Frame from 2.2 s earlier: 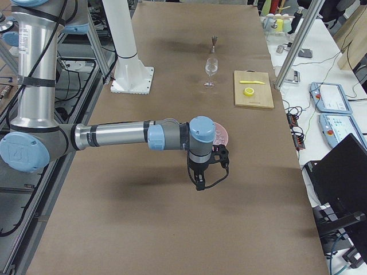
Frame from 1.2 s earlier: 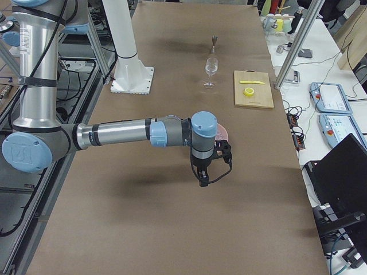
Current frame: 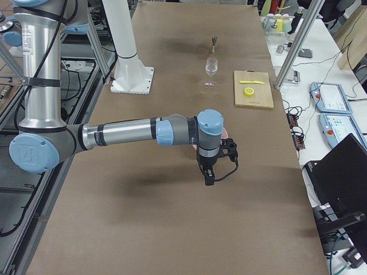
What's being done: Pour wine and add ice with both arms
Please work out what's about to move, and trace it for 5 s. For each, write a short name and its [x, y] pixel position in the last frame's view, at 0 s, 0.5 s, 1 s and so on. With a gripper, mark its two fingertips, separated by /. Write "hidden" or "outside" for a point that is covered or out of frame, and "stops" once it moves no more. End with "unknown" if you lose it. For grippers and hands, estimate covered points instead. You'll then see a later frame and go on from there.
robot's left gripper: outside outside outside [223, 10]/[221, 14] [217, 25]/[217, 31] [214, 26]/[216, 33] [214, 30]/[217, 36] [215, 33]/[218, 39] [214, 35]/[218, 41] [214, 37]/[217, 44] [215, 41]/[218, 47]

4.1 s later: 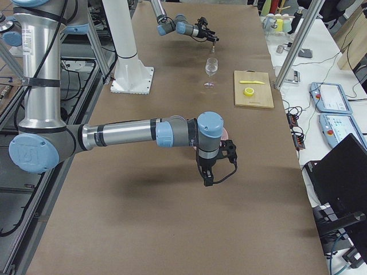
robot's left gripper: [214, 36]/[217, 42] [214, 38]/[218, 45] [215, 41]/[218, 47] [215, 42]/[218, 47] [216, 44]/[217, 47] [215, 45]/[217, 48] [214, 45]/[216, 48] [215, 46]/[215, 47] [215, 45]/[215, 46] [213, 45]/[213, 47] [210, 48]/[208, 49]

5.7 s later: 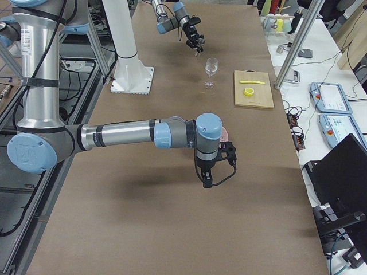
steel jigger: [200, 47] [201, 48] [203, 49] [205, 50] [206, 50] [207, 50] [207, 50] [209, 49] [211, 47] stops
robot's left gripper: [201, 54]/[199, 55] [203, 53]/[201, 55] [206, 55]/[203, 56] [207, 57]/[204, 58] [207, 58]/[204, 59] [207, 58]/[204, 59] [207, 57]/[204, 58] [209, 56]/[206, 57] [210, 54]/[208, 56] [212, 52]/[209, 54] [214, 50]/[211, 52]

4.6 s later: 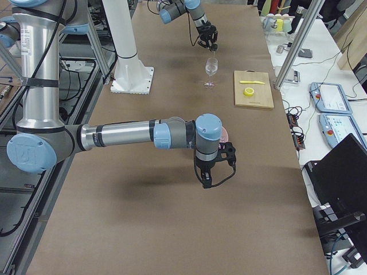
robot's left gripper: [213, 51]/[210, 53] [214, 50]/[211, 52] [213, 51]/[210, 53] [213, 50]/[210, 52] [213, 49]/[210, 51] [212, 50]/[209, 52] [212, 50]/[209, 52] [211, 52]/[208, 54] [210, 53]/[207, 55] [213, 47]/[210, 48] [212, 43]/[210, 45]

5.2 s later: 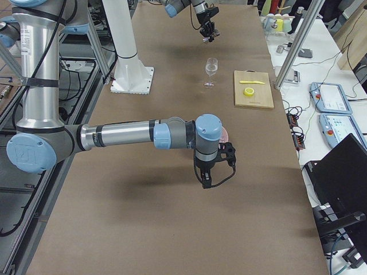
steel jigger: [211, 37] [214, 35] [217, 34] [218, 34] [218, 35] [218, 35] [218, 36] [217, 36] [216, 37] [215, 39] [215, 40]
robot's left gripper: [212, 43]/[210, 44] [213, 42]/[213, 43] [219, 40]/[219, 41] [219, 37]/[220, 38] [219, 37]/[220, 39] [219, 38]/[220, 40] [218, 39]/[219, 40] [217, 39]/[219, 40] [217, 39]/[218, 41] [217, 39]/[218, 41] [214, 37]/[218, 43]

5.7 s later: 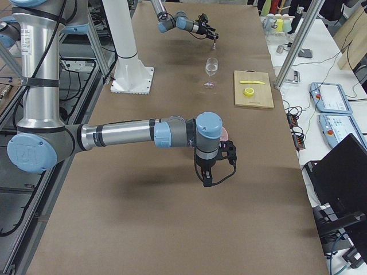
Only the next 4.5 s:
robot's left gripper: [214, 33]/[217, 40] [215, 28]/[216, 35] [215, 28]/[214, 37] [218, 14]/[215, 23] outside/[217, 4] outside outside outside outside outside
robot's right gripper: [203, 165]/[206, 185] [203, 165]/[207, 184] [204, 165]/[207, 184] [204, 164]/[207, 184] [204, 162]/[207, 182] [206, 150]/[209, 168] [208, 131]/[209, 148] [211, 120]/[211, 134] [209, 124]/[209, 137] [211, 129]/[213, 142]

